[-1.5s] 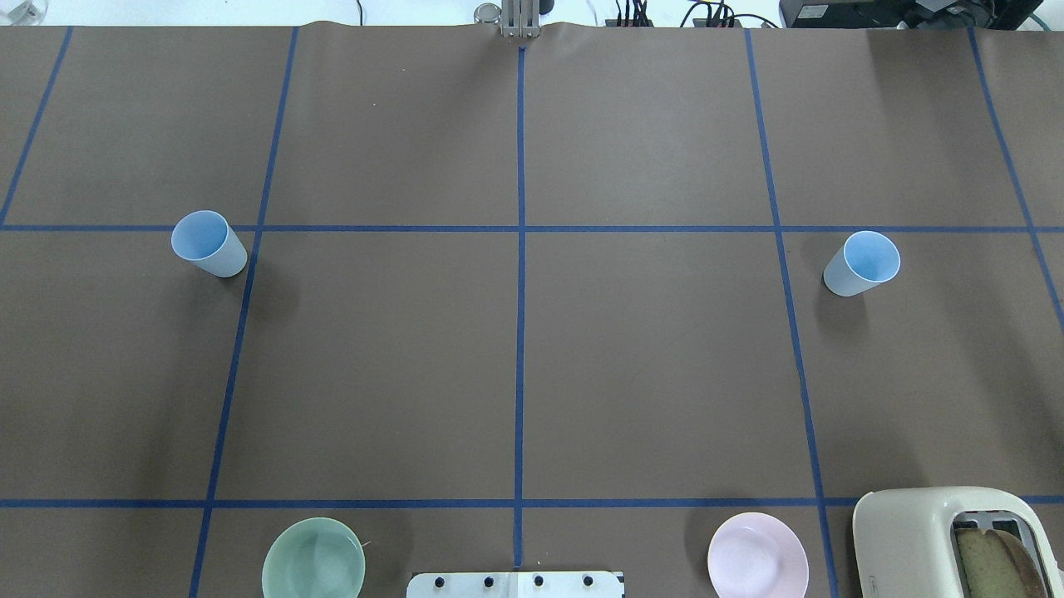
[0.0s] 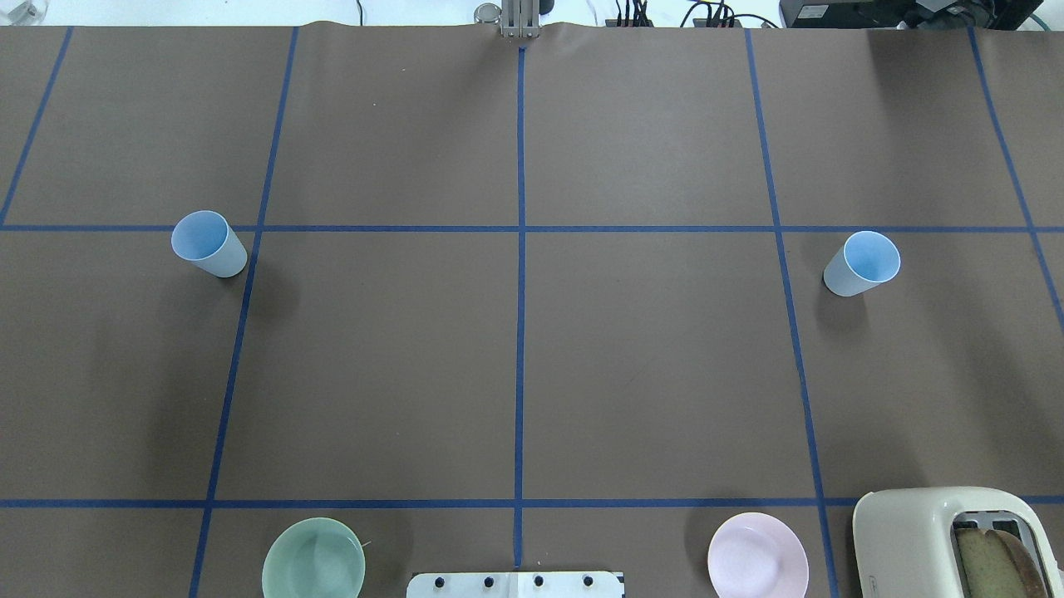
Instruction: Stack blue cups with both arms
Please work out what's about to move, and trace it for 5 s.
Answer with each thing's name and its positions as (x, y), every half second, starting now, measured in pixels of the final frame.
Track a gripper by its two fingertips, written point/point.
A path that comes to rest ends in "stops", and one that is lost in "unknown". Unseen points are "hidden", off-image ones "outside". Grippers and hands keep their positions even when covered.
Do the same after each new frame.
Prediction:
light blue cup: (210, 244) (210, 244) (210, 244) (210, 244) (210, 244) (217, 234) (257, 210) (403, 221) (449, 257) (493, 294) (513, 311)
robot's left gripper: outside outside/(5, 140) (103, 165)/(162, 166) (155, 202)/(205, 205) (174, 217)/(203, 220) (187, 220)/(188, 220) (226, 195)/(227, 195) (377, 210)/(378, 210) (473, 275)/(474, 275) (483, 299)/(485, 299) (489, 303)/(491, 303)

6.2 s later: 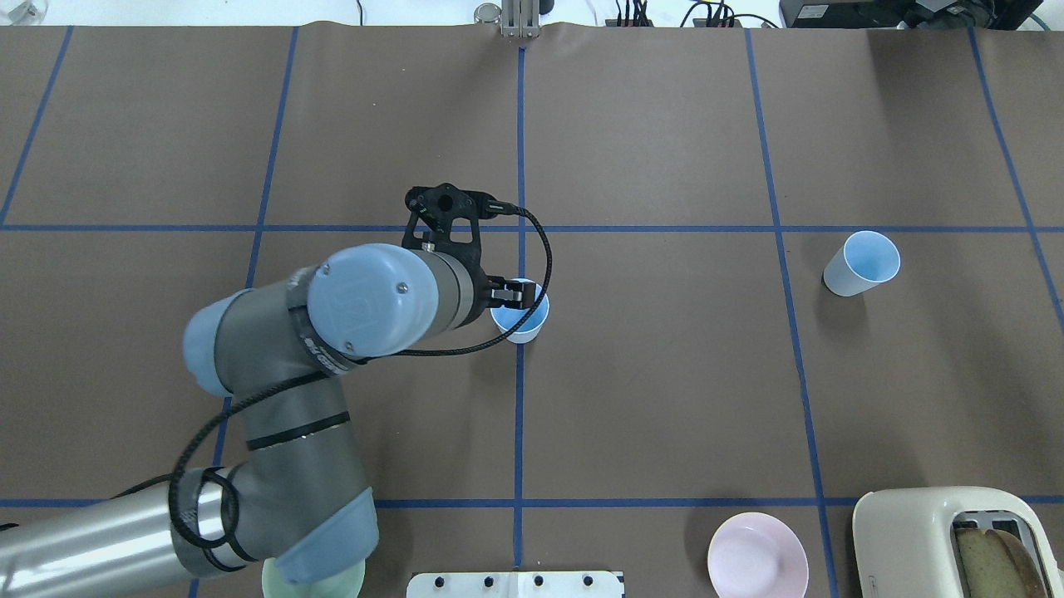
light blue cup: (861, 264) (861, 264) (861, 264) (861, 264) (861, 264) (861, 264) (860, 263) (843, 244) (744, 187) (588, 209) (517, 255)
robot's left gripper: (452, 279)/(511, 287) (240, 179)/(306, 201) outside outside outside outside outside outside outside outside outside
robot's right gripper: outside (1043, 148)/outside (972, 178)/(1034, 175) (916, 227)/(977, 216) (884, 261)/(942, 248) (875, 261)/(919, 251) (884, 257)/(896, 254) (879, 242)/(880, 242) (794, 179)/(796, 179) (601, 203)/(602, 204) (536, 264)/(538, 264)

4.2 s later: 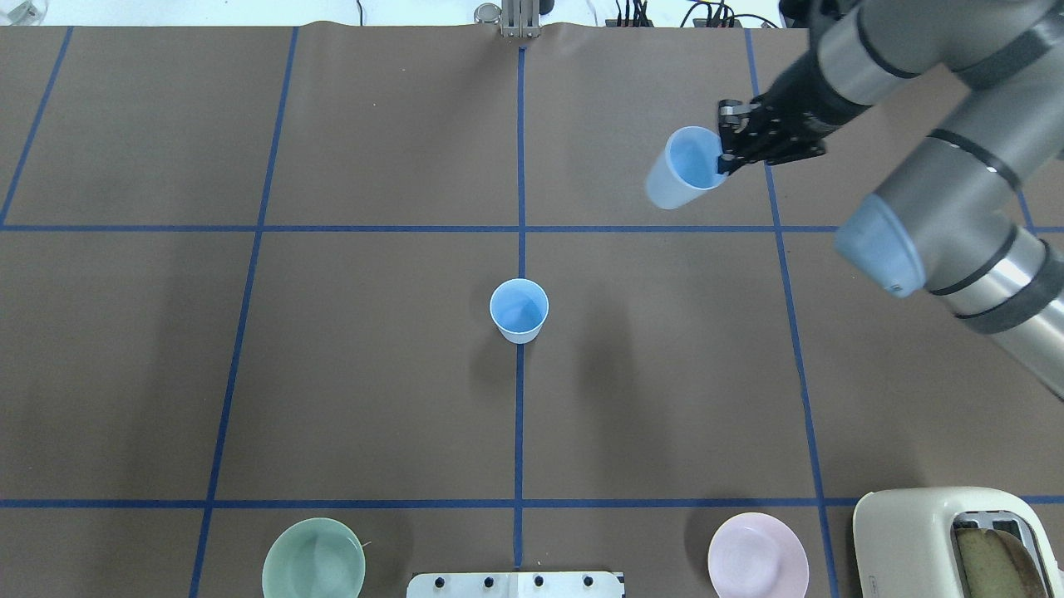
light blue cup: (687, 168) (531, 232) (516, 267) (514, 291) (515, 296) (516, 302) stops
robot's right gripper: (723, 171)/(725, 171) (558, 234)/(560, 235) (539, 273)/(541, 273) (541, 298)/(543, 298) (546, 313)/(548, 314) (540, 318)/(544, 319) (531, 306)/(554, 311) (576, 205)/(646, 216) (821, 116)/(891, 110) (1042, 174)/outside outside

